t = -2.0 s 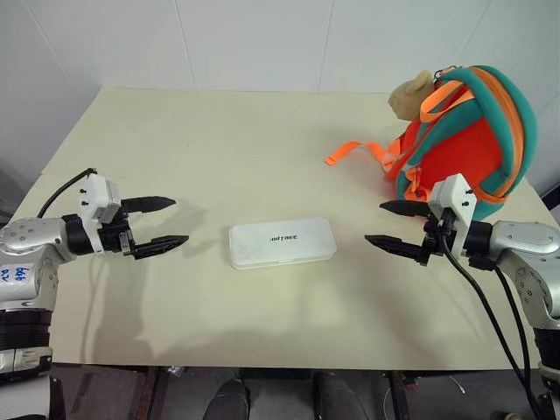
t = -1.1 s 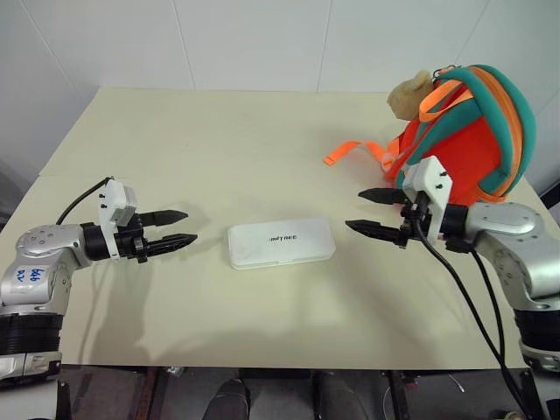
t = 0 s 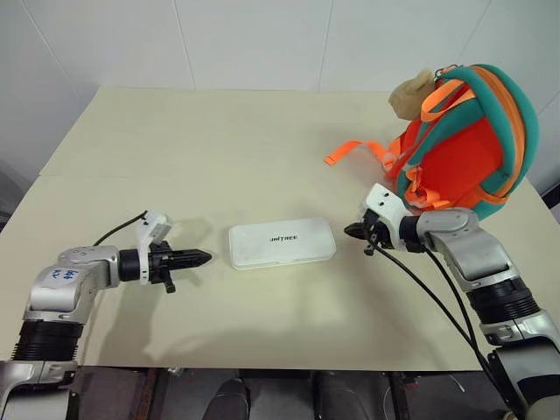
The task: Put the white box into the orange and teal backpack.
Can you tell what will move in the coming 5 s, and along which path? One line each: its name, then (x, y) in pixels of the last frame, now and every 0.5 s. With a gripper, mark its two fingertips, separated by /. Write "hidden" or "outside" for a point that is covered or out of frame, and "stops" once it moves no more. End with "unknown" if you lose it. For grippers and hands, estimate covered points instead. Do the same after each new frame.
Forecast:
white box: (282, 243) (282, 243) (279, 248) (282, 253) (282, 253) (282, 253) (282, 253) (281, 253) (279, 253) stops
left gripper: (211, 255)/(212, 258) (228, 251)/(229, 254) (224, 251)/(225, 255) (227, 255)/(227, 257) (227, 255)/(227, 258) (201, 243)/(212, 257) (185, 232)/(202, 253) (184, 215)/(202, 240) (199, 220)/(213, 238) (212, 231)/(225, 237) (225, 242)/(236, 236)
right gripper: (344, 229)/(344, 232) (335, 236)/(335, 239) (333, 249)/(333, 252) (336, 255)/(336, 258) (339, 255)/(339, 256) (354, 238)/(349, 258) (360, 229)/(352, 260) (349, 222)/(339, 251) (339, 219)/(331, 250) stops

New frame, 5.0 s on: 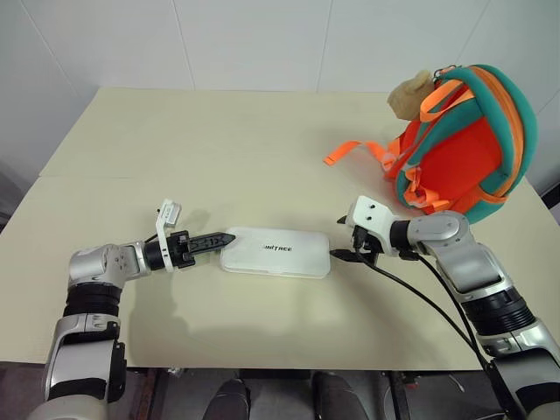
white box: (276, 253) (279, 251) (283, 249) (291, 252) (298, 255) (304, 251) (312, 258) (308, 267) (277, 253) (270, 254) (271, 249)
left gripper: (225, 242)/(236, 236) (230, 240)/(241, 234) (236, 238)/(247, 230) (243, 242)/(254, 236) (250, 246)/(261, 242) (255, 244)/(263, 233) (261, 257)/(270, 249) (257, 274)/(266, 268) (236, 238)/(245, 227) (248, 243)/(255, 238) (249, 241)/(256, 236)
right gripper: (336, 221)/(329, 252) (340, 222)/(333, 253) (344, 223)/(337, 254) (350, 224)/(343, 254) (357, 223)/(350, 253) (364, 218)/(356, 248) (369, 213)/(361, 241) (360, 207)/(352, 235) (338, 220)/(333, 251) (332, 218)/(326, 249) (332, 222)/(326, 254)

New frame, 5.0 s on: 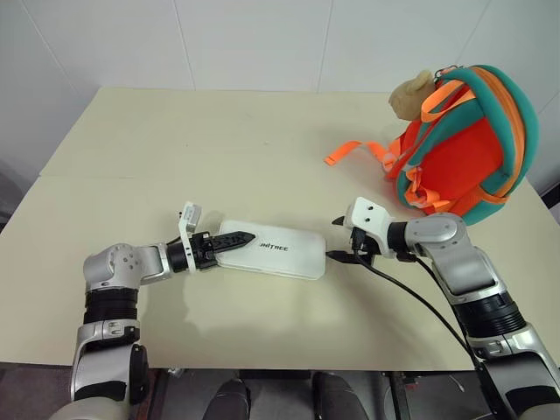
white box: (271, 249) (263, 221) (253, 200) (244, 192) (244, 186) (243, 193) (234, 194) (224, 195) (202, 194) (181, 189) (186, 179)
orange and teal backpack: (464, 144) (464, 144) (464, 144) (463, 144) (461, 142) (457, 140) (451, 137) (446, 135) (418, 139) (379, 147) (370, 178)
tan plush zipper charm: (411, 96) (411, 96) (411, 96) (411, 96) (409, 94) (406, 92) (402, 90) (399, 88) (361, 106) (303, 139) (294, 182)
left gripper: (249, 241)/(256, 236) (240, 216)/(246, 210) (229, 199)/(235, 192) (219, 191)/(224, 183) (219, 184)/(223, 177) (217, 191)/(221, 183) (208, 193)/(212, 185) (199, 194)/(203, 187) (178, 193)/(181, 186) (157, 188)/(158, 181) (161, 177)/(162, 170)
right gripper: (332, 222)/(326, 254) (352, 203)/(338, 233) (377, 180)/(355, 207) (409, 167)/(379, 177) (415, 158)/(389, 159) (408, 143)/(383, 145) (407, 135)/(384, 137) (405, 127)/(385, 129) (370, 144)/(355, 147) (321, 179)/(315, 184) (329, 227)/(324, 232)

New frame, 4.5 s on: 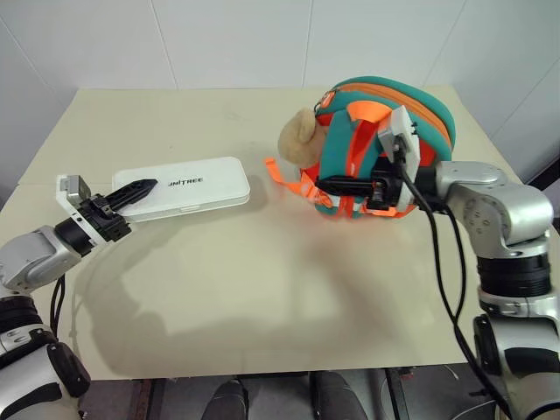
white box: (181, 189) (186, 179) (191, 169) (200, 174) (208, 207) (217, 205) (231, 204) (213, 181) (238, 187) (267, 190) (304, 183)
orange and teal backpack: (379, 147) (370, 178) (362, 209) (360, 221) (358, 215) (355, 208) (361, 207) (359, 206) (356, 204) stops
tan plush zipper charm: (303, 139) (294, 182) (285, 225) (283, 240) (283, 231) (281, 217) (288, 210) (283, 213) (271, 209) (255, 204) (264, 199)
left gripper: (157, 188)/(158, 181) (161, 177)/(162, 170) (165, 166)/(166, 159) (175, 162)/(177, 170) (192, 173)/(194, 218) (198, 186)/(208, 208) (207, 198)/(217, 211) (185, 176)/(193, 192) (213, 175)/(217, 195) (243, 170)/(244, 192) (286, 164)/(288, 185)
right gripper: (321, 179)/(315, 184) (329, 227)/(324, 232) (337, 275)/(333, 281) (340, 291)/(336, 297) (336, 280)/(333, 285) (332, 268)/(328, 273) (331, 263)/(327, 269) (330, 262)/(326, 268) (328, 261)/(324, 266) (326, 261)/(322, 266) (320, 258)/(317, 263)

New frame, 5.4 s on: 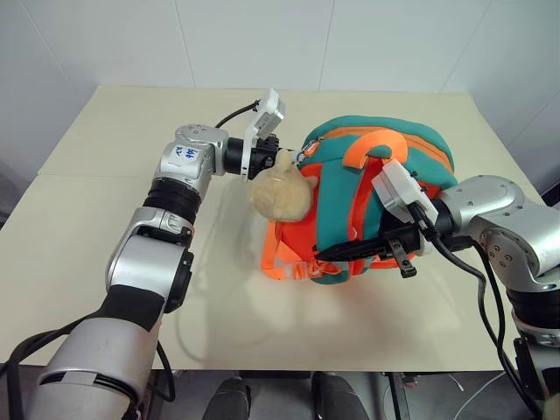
orange and teal backpack: (363, 196) (372, 193) (392, 178) (386, 196) (361, 200) (345, 197) stops
tan plush zipper charm: (283, 190) (294, 186) (301, 181) (284, 192) (250, 182) (247, 170) (257, 198) (244, 181) (248, 174) (252, 170) (254, 175)
left gripper: (317, 167)/(319, 187) (333, 171)/(335, 190) (347, 166)/(349, 186) (347, 178)/(345, 206) (326, 163)/(321, 197) (284, 163)/(278, 198) (256, 153)/(253, 184) (233, 128)/(237, 144) (230, 133)/(239, 152) (242, 141)/(259, 161) (259, 153)/(276, 168)
right gripper: (318, 252)/(314, 257) (318, 248)/(314, 253) (320, 237)/(317, 241) (312, 256)/(308, 261) (310, 263)/(306, 268) (309, 261)/(306, 265) (311, 258)/(307, 262) stops

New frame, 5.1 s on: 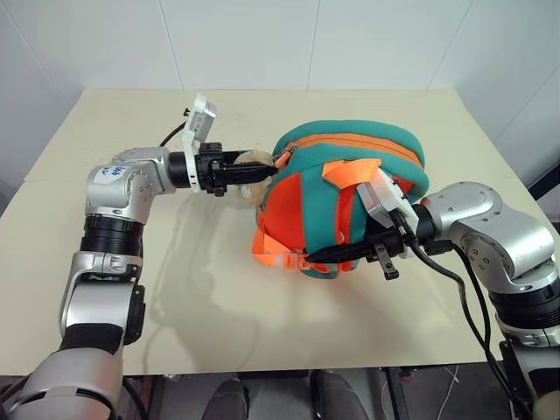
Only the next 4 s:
orange and teal backpack: (342, 193) (339, 194) (326, 192) (320, 189) (317, 188) (322, 189) (331, 190) stops
tan plush zipper charm: (254, 177) (227, 173) (202, 195) (205, 206) (204, 208) (212, 206) (220, 200) (230, 211) (234, 215)
left gripper: (262, 155)/(278, 170) (229, 150)/(246, 167) (207, 174)/(222, 194) (212, 185)/(223, 205) (210, 189)/(219, 208) (223, 189)/(230, 209) (210, 179)/(217, 203) (156, 183)/(170, 209) (126, 181)/(144, 207)
right gripper: (308, 255)/(304, 259) (308, 255)/(304, 259) (308, 255)/(304, 259) (308, 256)/(304, 261) (307, 256)/(303, 260) (306, 254)/(302, 260) (330, 245)/(326, 256) (392, 224)/(386, 249) (431, 212)/(423, 243)

